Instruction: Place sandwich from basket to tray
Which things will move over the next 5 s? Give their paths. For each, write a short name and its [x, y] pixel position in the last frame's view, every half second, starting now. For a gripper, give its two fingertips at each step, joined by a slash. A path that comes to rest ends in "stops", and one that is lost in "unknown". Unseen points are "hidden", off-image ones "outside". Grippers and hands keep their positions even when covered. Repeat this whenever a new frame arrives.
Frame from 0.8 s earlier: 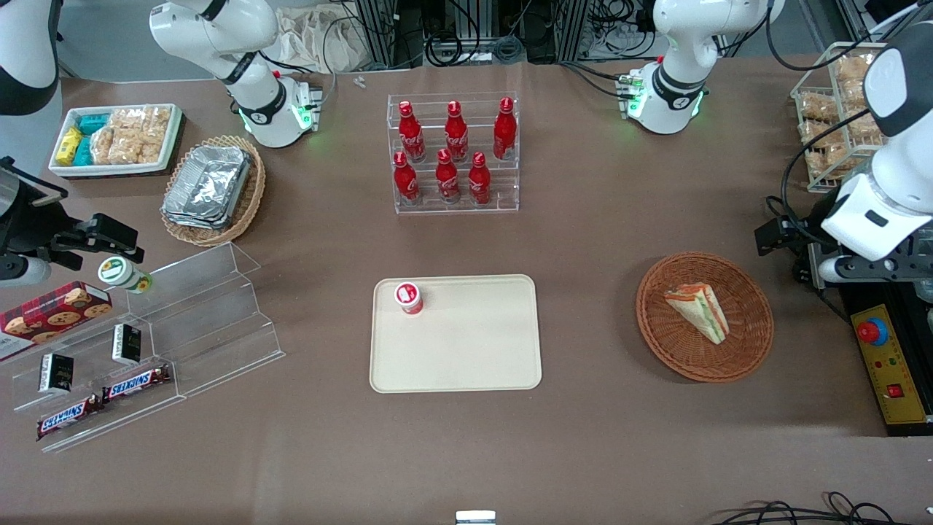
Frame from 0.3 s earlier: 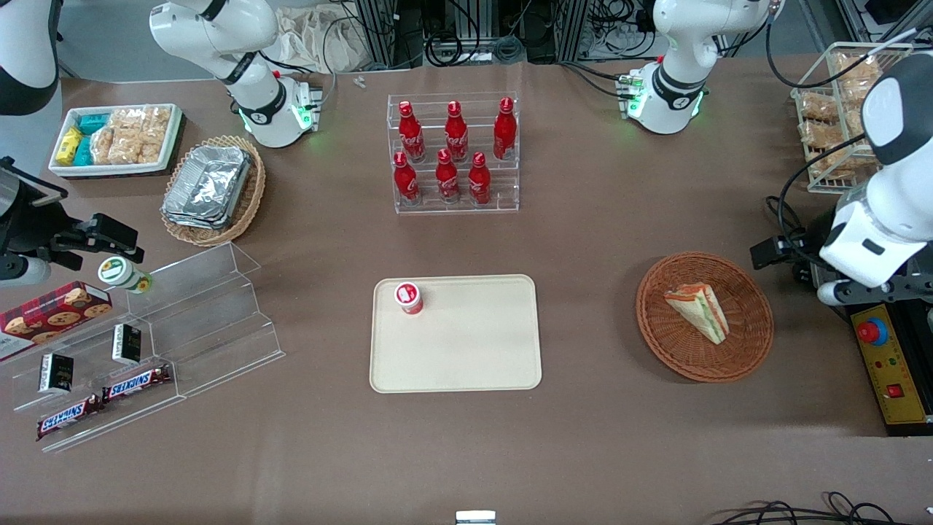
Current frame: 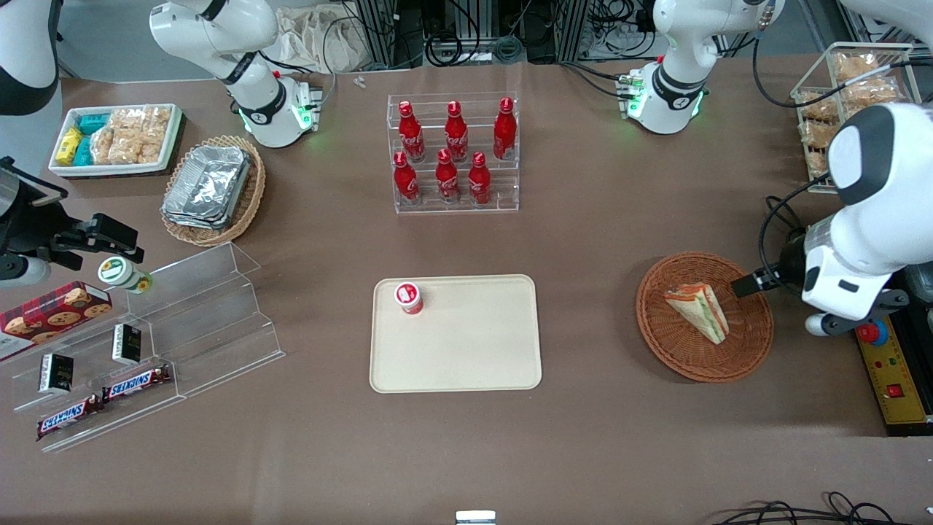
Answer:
wrapped triangular sandwich: [700, 311] [700, 311] [700, 311] [700, 311] [703, 311] [724, 305] [752, 297] [695, 284] [601, 286] hidden hidden
gripper: [737, 293]/[782, 274] [718, 314]/[747, 284] [703, 319]/[725, 288] [691, 321]/[712, 290] [692, 317]/[705, 297] [718, 308]/[724, 299] [758, 305]/[764, 296] [692, 287]/[700, 280] [597, 280]/[607, 277] [522, 292]/[532, 291] [516, 294]/[525, 294]

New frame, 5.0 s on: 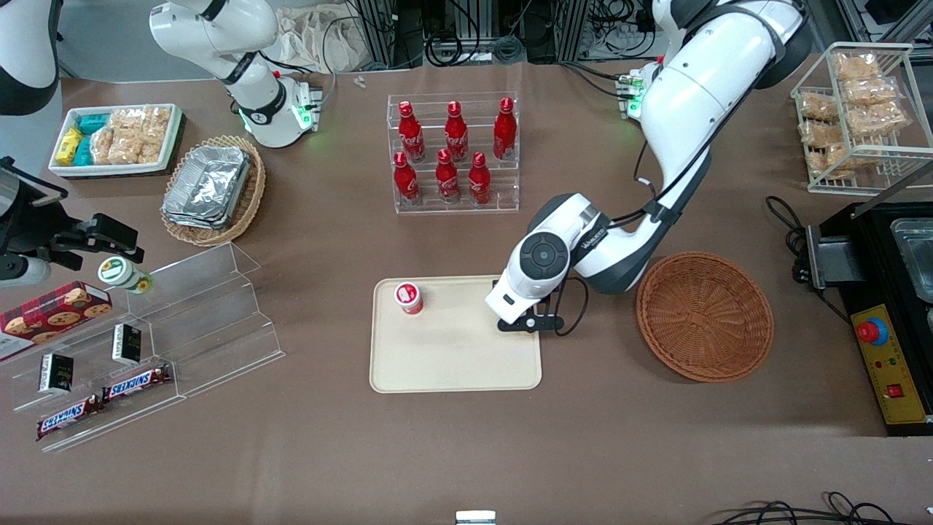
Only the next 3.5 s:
gripper: [516, 294]/[525, 294] [511, 296]/[518, 296] [502, 297]/[525, 297] [524, 318]/[567, 312] [620, 315]/[668, 299] [692, 278]/[742, 266] [724, 240]/[777, 236] [752, 234]/[805, 233]

